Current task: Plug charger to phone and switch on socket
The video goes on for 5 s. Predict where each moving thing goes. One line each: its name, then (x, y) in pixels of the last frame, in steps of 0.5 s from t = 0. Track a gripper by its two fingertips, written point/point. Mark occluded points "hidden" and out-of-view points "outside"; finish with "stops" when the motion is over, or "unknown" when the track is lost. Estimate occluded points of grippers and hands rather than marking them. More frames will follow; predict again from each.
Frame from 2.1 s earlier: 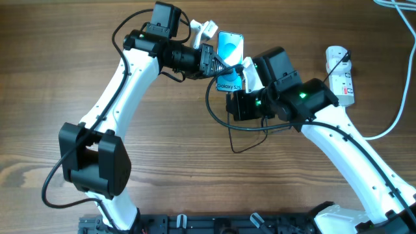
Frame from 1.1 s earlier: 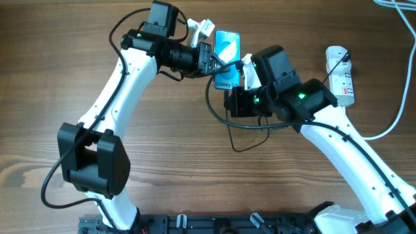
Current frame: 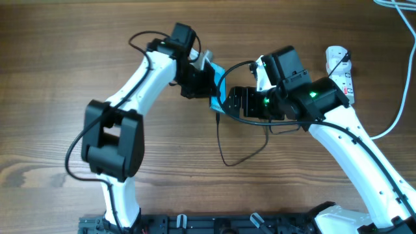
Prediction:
blue-screen Galaxy smartphone: (218, 88) (217, 92) (216, 97) (214, 99) stops
robot's left gripper: (219, 94)/(219, 94) (219, 103)/(220, 102) (213, 104)/(219, 103) (203, 106)/(217, 104) (179, 101)/(207, 94) (130, 76)/(166, 65) stops
robot's right gripper: (225, 105)/(255, 108) (225, 107)/(256, 110) (227, 110)/(257, 114) (230, 118)/(262, 122) (242, 123)/(275, 125) (358, 67)/(394, 89) (384, 67)/(413, 90) (365, 79)/(392, 97) (355, 73)/(379, 91) (350, 73)/(373, 91) (350, 74)/(372, 92)

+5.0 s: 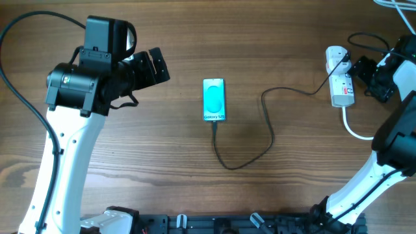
robot's right gripper: (350, 73)/(372, 92) (348, 74)/(370, 93) (348, 75)/(370, 94) (352, 75)/(373, 95) (351, 76)/(372, 95) (349, 74)/(370, 94) (348, 74)/(369, 93) (344, 80)/(366, 99) (375, 66)/(404, 92) (313, 85)/(351, 96) (301, 103)/(339, 111)

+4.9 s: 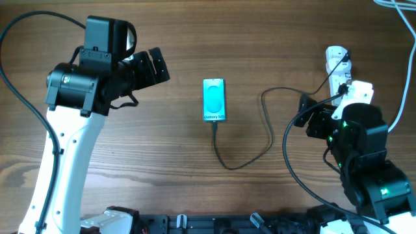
robot's left gripper: (128, 77)/(165, 65) (128, 77)/(165, 65) (128, 77)/(165, 65) (128, 77)/(165, 65) (128, 77)/(164, 65) (128, 77)/(164, 65) (128, 77)/(164, 65) (128, 77)/(165, 65) (128, 77)/(164, 65) (128, 77)/(164, 65) (125, 112)/(160, 102)
robot's right gripper: (303, 97)/(341, 104) (292, 109)/(328, 115) (301, 102)/(337, 103) (297, 120)/(333, 114) (296, 121)/(333, 113) (292, 122)/(327, 115) (294, 122)/(330, 117) stops

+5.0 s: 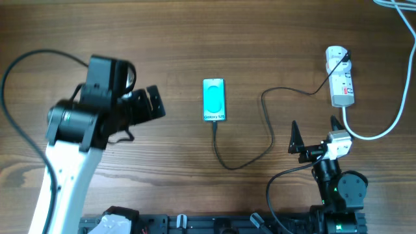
robot's left gripper: (125, 112)/(160, 102) (133, 109)/(167, 113) (122, 118)/(156, 120) (117, 122)/(149, 121) (116, 119)/(148, 121) (116, 124)/(148, 124) (113, 124)/(147, 124) (113, 124)/(147, 124) (112, 124)/(147, 125) stops

